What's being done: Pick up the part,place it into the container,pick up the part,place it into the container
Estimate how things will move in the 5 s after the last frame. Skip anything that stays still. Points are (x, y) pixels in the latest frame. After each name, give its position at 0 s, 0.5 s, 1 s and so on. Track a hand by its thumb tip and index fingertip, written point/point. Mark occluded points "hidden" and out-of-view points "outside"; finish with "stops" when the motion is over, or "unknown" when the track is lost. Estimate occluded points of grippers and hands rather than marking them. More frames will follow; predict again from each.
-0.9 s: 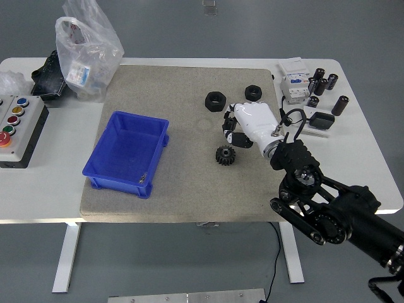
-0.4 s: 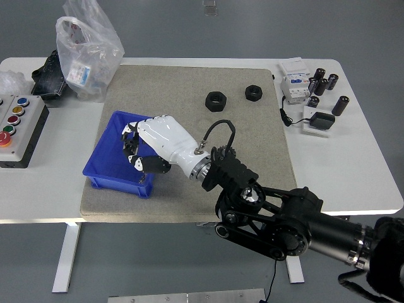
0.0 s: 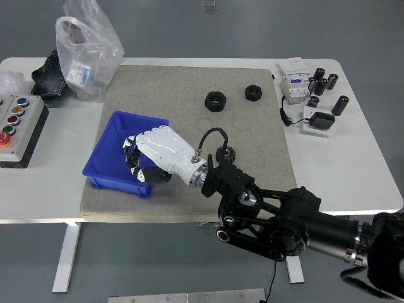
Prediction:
small black gear: (132, 158) (141, 170) (133, 152) (130, 148) (129, 148) (129, 148) (129, 148) hidden hidden (130, 147) (129, 146)
large black gear: (225, 155) (225, 155) (225, 155) (225, 155) (225, 155) (223, 152) (172, 144) (133, 145) (134, 150) (127, 167) (115, 172)
small shiny scrap: (143, 179) (141, 179) (137, 176) (136, 175) (136, 175) (136, 175) (136, 175) (136, 175) (136, 175) (117, 169) (113, 167)
white five-fingered robot hand: (133, 170)/(125, 149) (139, 174)/(125, 145) (180, 146)/(173, 119) (210, 156)/(218, 116) (215, 167)/(227, 133) (219, 165)/(225, 140) (172, 157)/(172, 131) (137, 159)/(130, 131) (139, 164)/(132, 135) (140, 169)/(131, 133) (141, 172)/(133, 134)

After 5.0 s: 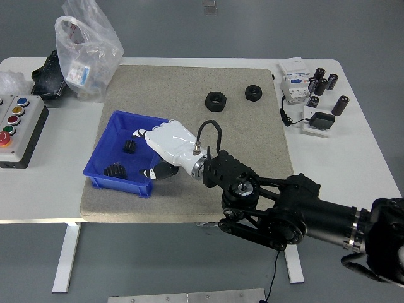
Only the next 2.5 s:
large black gear: (115, 172) (117, 172) (132, 169) (141, 167) (131, 169) (128, 170)
white five-fingered robot hand: (141, 172)/(133, 134) (146, 173)/(145, 142) (150, 165)/(147, 134) (157, 150)/(158, 117) (225, 110)/(237, 90) (311, 120)/(311, 100)

